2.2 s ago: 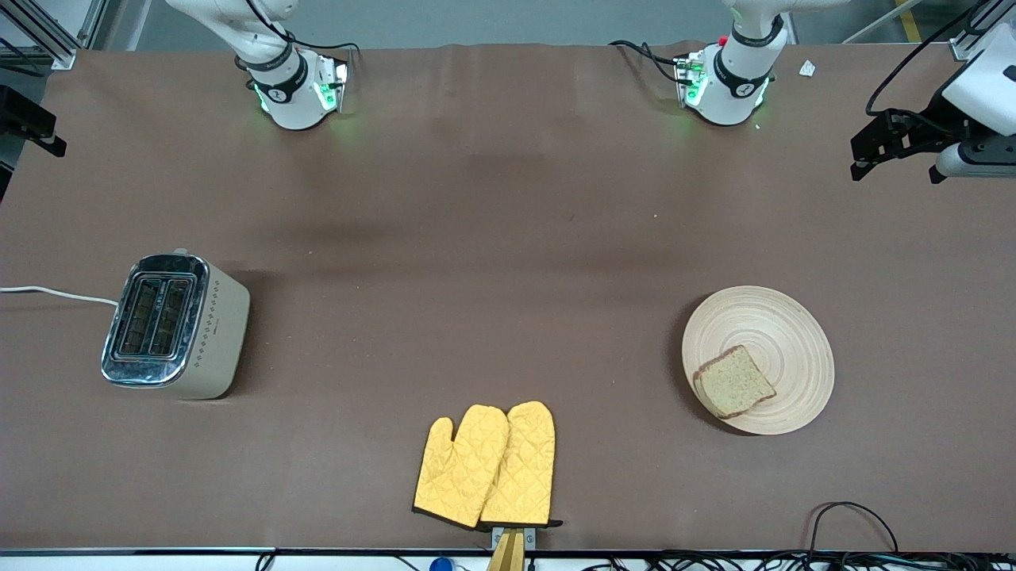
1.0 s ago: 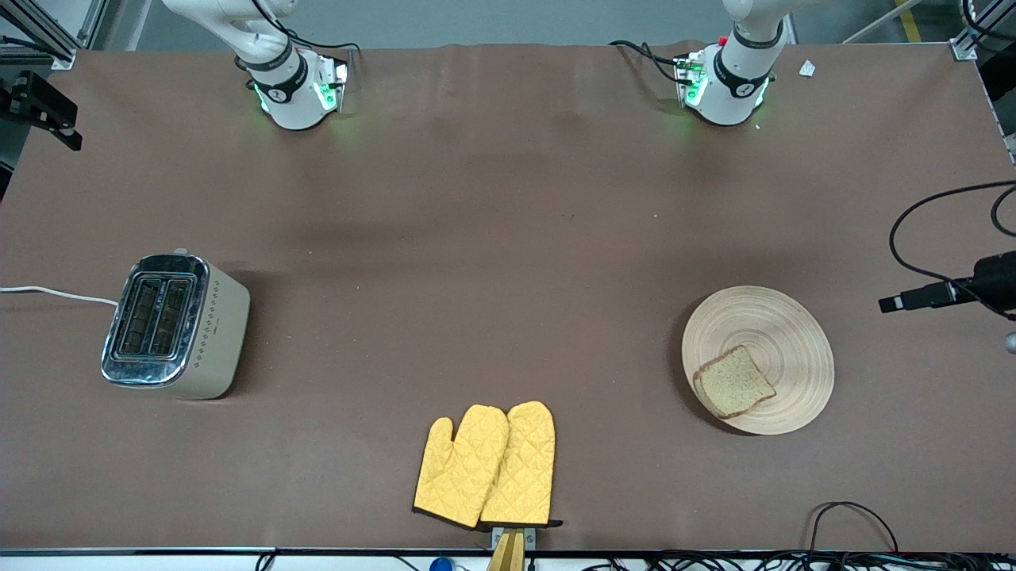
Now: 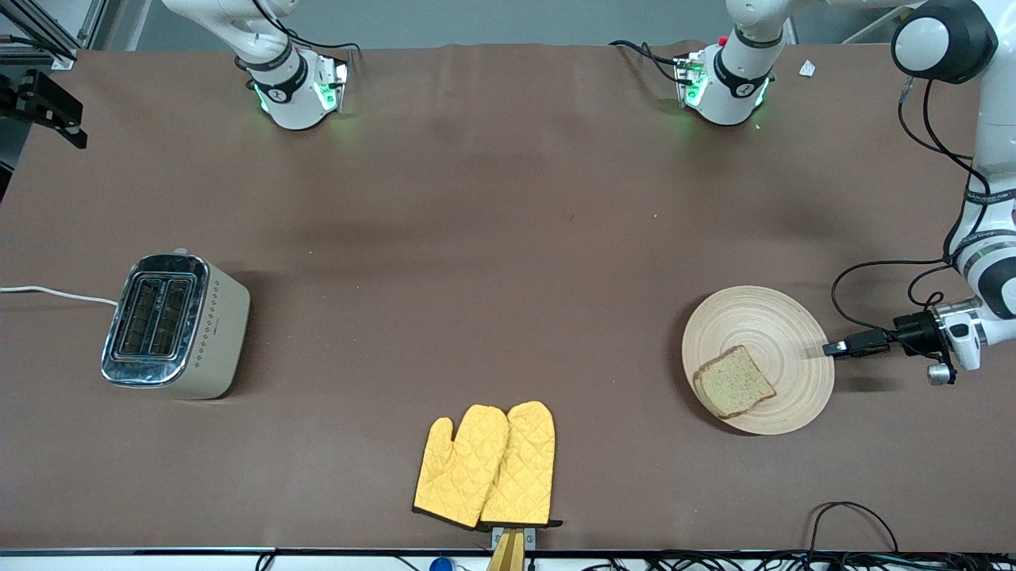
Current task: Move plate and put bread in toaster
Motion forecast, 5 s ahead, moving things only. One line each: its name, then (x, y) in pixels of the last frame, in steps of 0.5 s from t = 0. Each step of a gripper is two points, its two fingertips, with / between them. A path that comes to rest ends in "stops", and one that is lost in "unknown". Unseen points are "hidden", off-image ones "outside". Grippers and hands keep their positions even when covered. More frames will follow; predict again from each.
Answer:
round wooden plate: (757, 360) (756, 360) (716, 350) (676, 340) (636, 330) (578, 319) (520, 308) (476, 300) stops
slice of bread: (735, 382) (733, 382) (690, 367) (646, 352) (603, 338) (545, 328) (488, 318) (445, 311) stops
robot's left gripper: (826, 352)/(829, 355) (817, 354)/(819, 356) (816, 356)/(816, 357) (793, 359)/(793, 361) (697, 348)/(697, 350) (595, 335)/(596, 337) (538, 322)/(539, 324) (533, 312)/(535, 314) (559, 332)/(571, 336) (685, 372)/(701, 367) (747, 363)/(779, 350)
robot's right gripper: (1, 148)/(83, 144) (1, 147)/(84, 143) (1, 147)/(84, 143) (2, 146)/(85, 143) (2, 146)/(85, 143) (2, 146)/(85, 143) (2, 146)/(85, 143) (2, 147)/(84, 143) (5, 150)/(87, 146) (149, 244)/(205, 236) (308, 307)/(355, 304)

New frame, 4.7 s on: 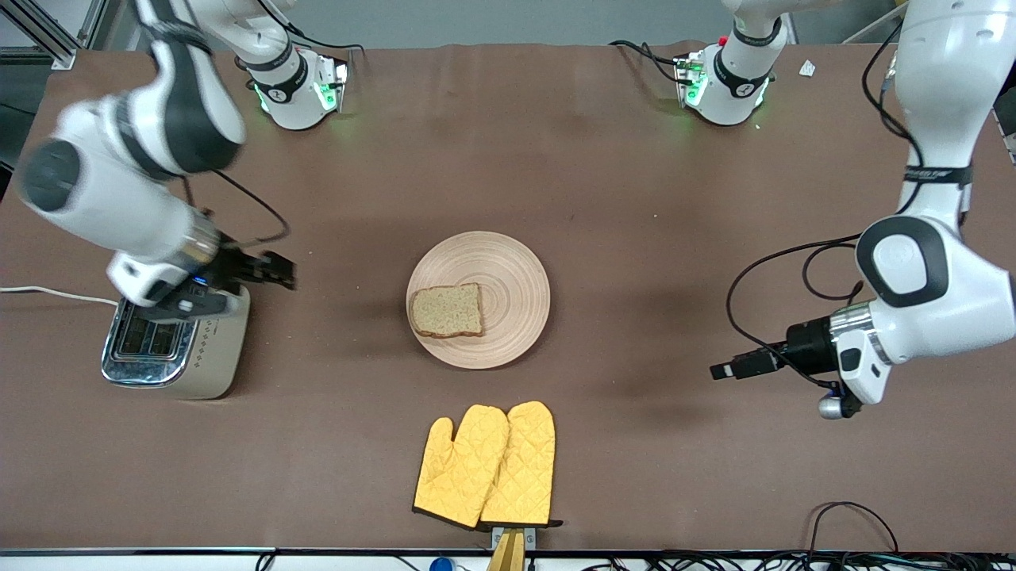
slice of bread: (448, 311) (448, 311) (448, 311) (448, 311) (448, 311) (448, 311) (450, 311) (426, 312) (335, 314) (244, 317) (171, 318)
robot's left gripper: (714, 372)/(735, 362) (785, 324)/(833, 315) (872, 252)/(936, 243) (872, 204)/(941, 196) (878, 197)/(947, 189) (875, 201)/(944, 194) stops
robot's right gripper: (238, 289)/(288, 284) (336, 315)/(381, 313) (388, 315)/(426, 312) (397, 316)/(423, 315) (401, 313)/(422, 312) (408, 311)/(423, 310) (415, 310)/(417, 310) (409, 308)/(410, 308) (330, 291)/(331, 291) (208, 292)/(210, 292) (118, 297)/(120, 297)

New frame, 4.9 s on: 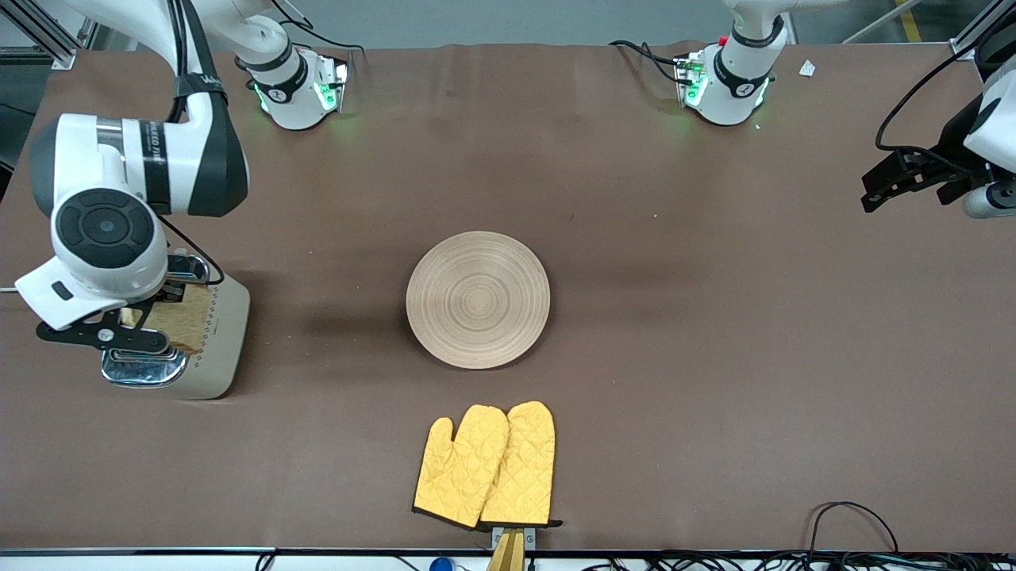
slice of bread: (173, 319) (166, 317) (158, 315) (151, 313) (151, 317) (151, 322) hidden hidden (159, 319) stops
robot's left gripper: (869, 205)/(938, 198) (868, 206)/(937, 200) (865, 210)/(933, 203) (864, 210)/(932, 204) (862, 210)/(930, 204) (861, 210)/(929, 204) (860, 210)/(929, 204) (860, 210)/(928, 204) (861, 210)/(929, 204) (848, 208)/(917, 204) (845, 207)/(914, 204)
robot's right gripper: (132, 296)/(134, 296) (93, 294)/(95, 295) (101, 289)/(103, 290) (105, 287)/(107, 288) (101, 286)/(103, 287) (106, 299)/(108, 299) (130, 307)/(133, 307) (144, 307)/(179, 313) (71, 263)/(140, 278) outside/(28, 206) outside/(53, 214)

